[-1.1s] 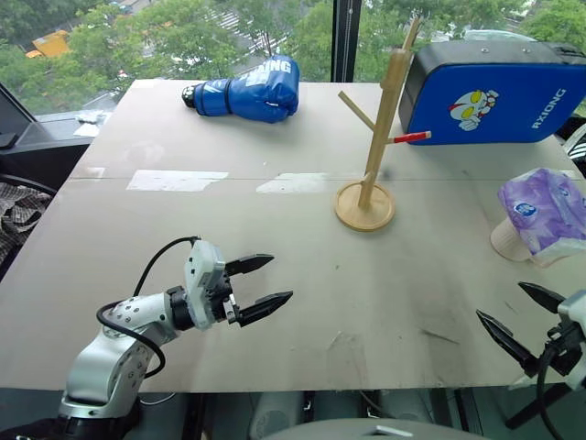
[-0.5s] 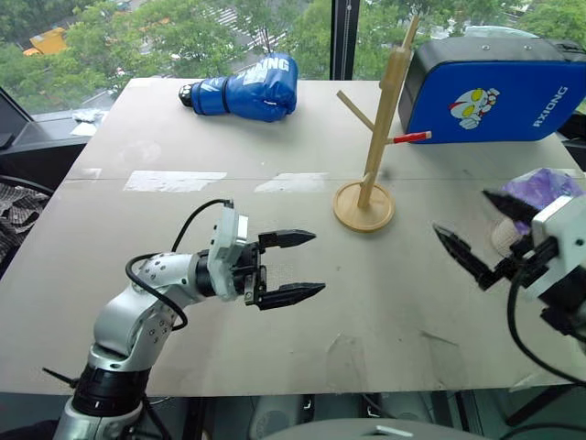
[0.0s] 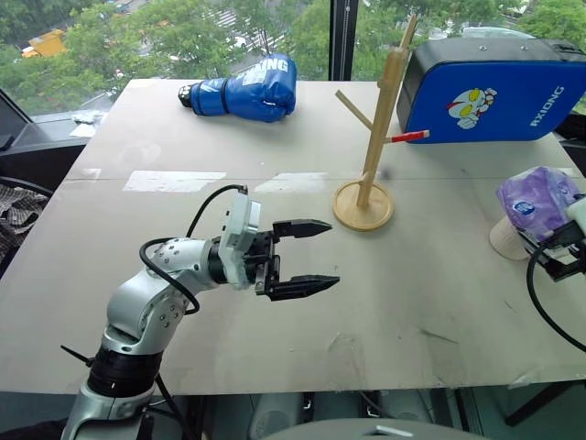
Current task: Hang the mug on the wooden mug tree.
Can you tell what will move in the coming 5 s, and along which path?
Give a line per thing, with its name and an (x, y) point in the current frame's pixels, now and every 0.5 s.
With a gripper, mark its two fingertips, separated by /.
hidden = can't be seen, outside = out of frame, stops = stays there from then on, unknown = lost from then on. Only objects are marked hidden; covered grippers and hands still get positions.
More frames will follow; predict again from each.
purple tissue pack: (543, 210) (521, 187) (494, 159) (471, 180) (582, 152) hidden (581, 257) (581, 257) hidden hidden (581, 257)
pale pink HOME mug: (533, 231) (533, 231) (533, 231) (533, 231) (533, 231) (533, 231) (533, 231) (532, 231) (524, 227) (485, 200) (427, 162)
left gripper: (332, 226)/(340, 279) (333, 229)/(342, 280) (332, 233)/(343, 284) (323, 238)/(334, 290) (321, 238)/(332, 291) (326, 221)/(337, 276) (340, 194)/(356, 245) (343, 197)/(359, 246) (340, 207)/(355, 258) (321, 215)/(337, 263) (283, 220)/(302, 262)
right gripper: (534, 217)/(517, 230) (510, 205)/(501, 214) (484, 186)/(479, 191) (468, 199)/(462, 204) (584, 171)/(581, 176) outside outside (562, 240)/(540, 254) (553, 227)/(547, 233) (526, 198)/(520, 205) (457, 145)/(453, 154)

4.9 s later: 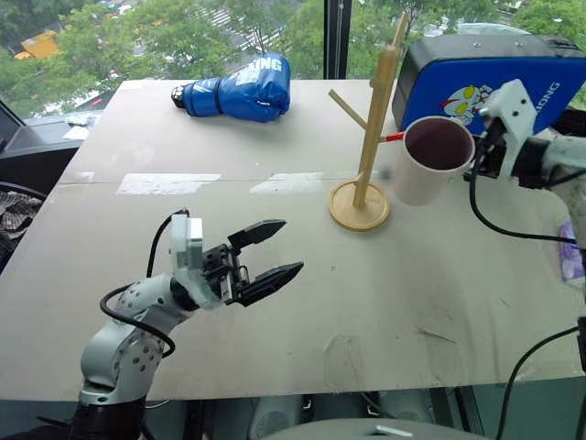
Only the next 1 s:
pale pink HOME mug: (434, 159) (399, 170) (398, 171)
left gripper: (286, 222)/(303, 264) (273, 214)/(298, 253) (270, 208)/(295, 247)
right gripper: (467, 146)/(463, 154) (415, 142)/(413, 152) (455, 134)/(435, 165)

